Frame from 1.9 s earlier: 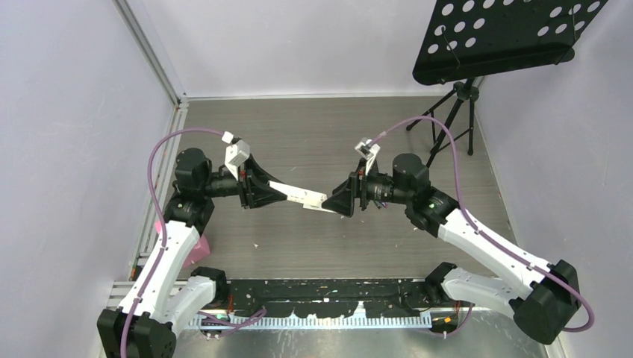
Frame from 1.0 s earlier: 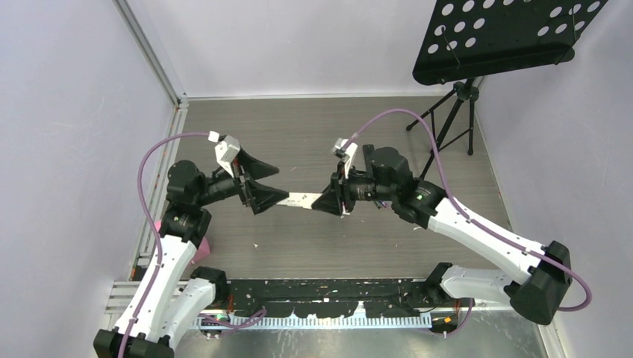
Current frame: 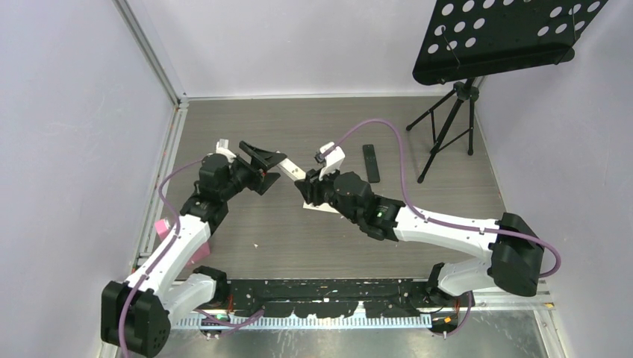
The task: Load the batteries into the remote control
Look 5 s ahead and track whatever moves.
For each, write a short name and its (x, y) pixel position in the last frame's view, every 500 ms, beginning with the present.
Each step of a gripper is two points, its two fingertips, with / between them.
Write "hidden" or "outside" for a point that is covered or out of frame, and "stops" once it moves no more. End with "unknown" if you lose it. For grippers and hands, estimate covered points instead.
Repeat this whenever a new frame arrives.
white remote control: (296, 173) (289, 173) (290, 189) (288, 196) (291, 199) (292, 200) (292, 200) (292, 199) (294, 195) (304, 186) (306, 184)
purple battery: hidden hidden hidden hidden hidden (382, 204) (382, 204) (377, 199) (363, 190) (318, 198) (310, 197)
robot's left gripper: (279, 173)/(284, 155) (285, 164)/(286, 159) (290, 175)/(293, 174) (292, 180)/(295, 181) (296, 183)/(298, 184) (297, 184)/(299, 185) (297, 184)/(299, 185) (297, 185)/(299, 185) (296, 182)/(298, 181) (307, 171)/(309, 171) (309, 166)/(310, 165)
robot's right gripper: (297, 181)/(306, 176) (293, 187)/(303, 181) (326, 189)/(333, 187) (372, 205)/(382, 206) (377, 204)/(387, 204) (381, 198)/(387, 199) (381, 200)/(386, 201) (382, 198)/(384, 198) (362, 180)/(364, 180) (316, 190)/(317, 189) (310, 191)/(311, 191)

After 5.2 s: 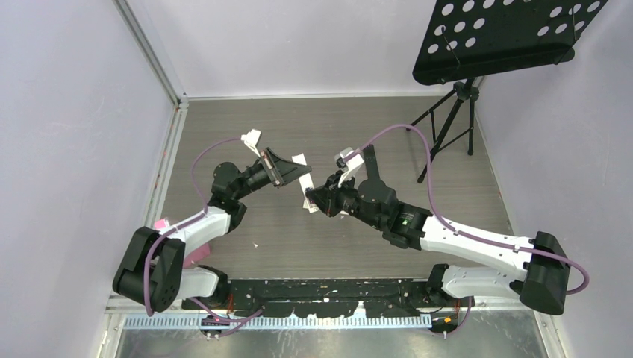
white remote control: (307, 183) (306, 181) (306, 181) (307, 179) (308, 173) (308, 164) (308, 164) (308, 161) (310, 161) (311, 171) (304, 186)
purple battery: (310, 196) (310, 195) (309, 194) (309, 193) (312, 189) (315, 179) (317, 179) (317, 176) (318, 176) (315, 185) (306, 201)
robot's left gripper: (309, 168)/(310, 167) (309, 166)/(310, 165) (310, 167)/(311, 166) (311, 166)/(311, 165) (311, 157)/(311, 157) (308, 148)/(308, 146) (309, 148)/(309, 147) (308, 146)/(308, 144) (310, 146)/(310, 143) (313, 155)/(313, 152) (305, 173)/(308, 172)
robot's right gripper: (309, 191)/(311, 190) (307, 190)/(309, 189) (308, 194)/(312, 192) (304, 195)/(316, 189) (323, 174)/(344, 177) (313, 171)/(328, 185) (307, 165)/(318, 180) (309, 165)/(317, 176) (312, 165)/(319, 174) (329, 161)/(342, 172) (377, 188)/(395, 196)

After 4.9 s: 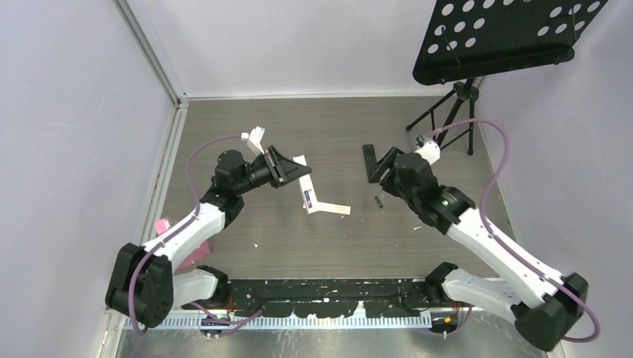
white remote control: (306, 184) (302, 192) (301, 195) (301, 196) (301, 196) (301, 194) (301, 191) stops
purple battery: (308, 199) (303, 207) (302, 209) (302, 211) (302, 211) (304, 209) (305, 205) stops
dark green battery: (379, 202) hidden (377, 202) (364, 199) (336, 193) (319, 198) (312, 201) stops
robot's left gripper: (308, 170)/(310, 168) (303, 178)/(306, 177) (303, 180)/(306, 179) (303, 182)/(305, 181) (302, 182)/(305, 181) (304, 180)/(306, 179) (301, 176)/(302, 174) stops
robot's right gripper: (370, 169)/(387, 179) (380, 204)/(394, 206) (378, 203)/(385, 204) (375, 199)/(375, 199) (340, 190)/(340, 190) (318, 206)/(318, 206) (314, 206)/(314, 205) (316, 202)/(317, 201) stops

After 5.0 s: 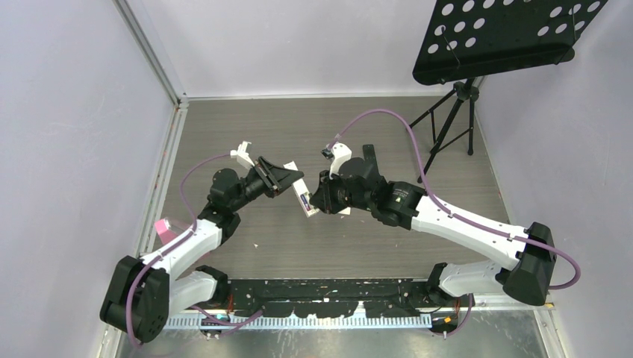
white remote control: (302, 189) (301, 189) (300, 185) (290, 175) (290, 175) (290, 175) (289, 176) (289, 177) (281, 191) (279, 203) (278, 208)
purple battery: (306, 203) (305, 203) (306, 197) (297, 185) (297, 184) (297, 184) (296, 186) (294, 190) (287, 203) hidden hidden
dark green battery: (310, 202) (309, 201) (309, 195) (299, 182) (299, 181) (299, 181) (298, 183) (298, 188) (291, 201) hidden hidden
robot's left gripper: (300, 175)/(302, 173) (300, 175)/(302, 173) (299, 172)/(299, 168) (287, 163)/(285, 159) (286, 162)/(284, 158) (286, 163)/(284, 158) (286, 161)/(284, 157) (287, 158)/(287, 156) (275, 179)/(277, 176) (273, 199)/(276, 195) (273, 196)/(276, 193)
robot's right gripper: (312, 201)/(314, 200) (309, 202)/(315, 199) (308, 191)/(328, 186) (310, 182)/(324, 186) (304, 179)/(312, 183) (301, 180)/(307, 183) (301, 180)/(305, 183) (303, 178)/(314, 182) (317, 193)/(335, 190) (289, 228)/(306, 217) (282, 225)/(288, 220)

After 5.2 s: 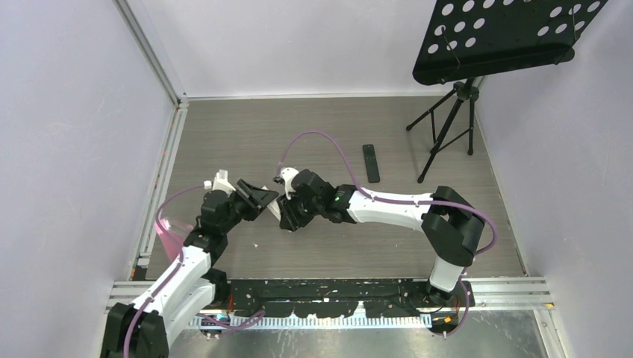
white remote control: (278, 208) (302, 221) (317, 228) (322, 230) stops
robot's left gripper: (269, 200)/(276, 192) (244, 203)/(263, 186) (249, 210)/(269, 195) (257, 208)/(275, 194) (264, 205)/(282, 191) (283, 200)/(297, 191) (294, 199)/(303, 192) (303, 202)/(309, 197) (303, 206)/(309, 200) (291, 199)/(304, 193) (301, 202)/(308, 199)
robot's right gripper: (282, 225)/(289, 219) (315, 234)/(319, 226) (329, 241)/(333, 233) (335, 240)/(338, 232) (332, 239)/(340, 224) (349, 204)/(364, 204) (347, 207)/(357, 211) (341, 203)/(350, 209) stops

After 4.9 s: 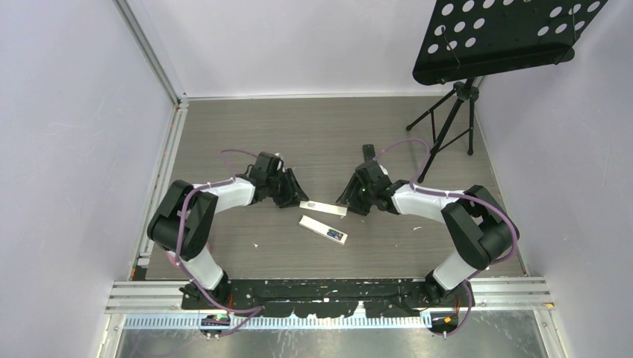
white battery cover: (323, 208) (325, 209) (326, 214) (326, 222) (324, 227) (322, 229) (321, 229) (321, 229) (323, 229) (324, 228) (330, 219)
robot's left gripper: (300, 203)/(308, 199) (302, 205)/(307, 201) (304, 203)/(309, 200) (303, 212)/(306, 210) (299, 225)/(302, 223) (295, 229)/(302, 224) (292, 230)/(305, 222) (297, 231)/(308, 223) (303, 231)/(307, 227) (305, 227)/(307, 225) (312, 213)/(313, 213)
robot's right gripper: (338, 202)/(348, 208) (339, 203)/(349, 209) (340, 209)/(351, 215) (339, 219)/(350, 225) (338, 223)/(349, 228) (338, 219)/(349, 223) (341, 219)/(354, 223) (340, 218)/(352, 222) (340, 217)/(352, 221) (340, 216)/(352, 220) (337, 208)/(353, 212)

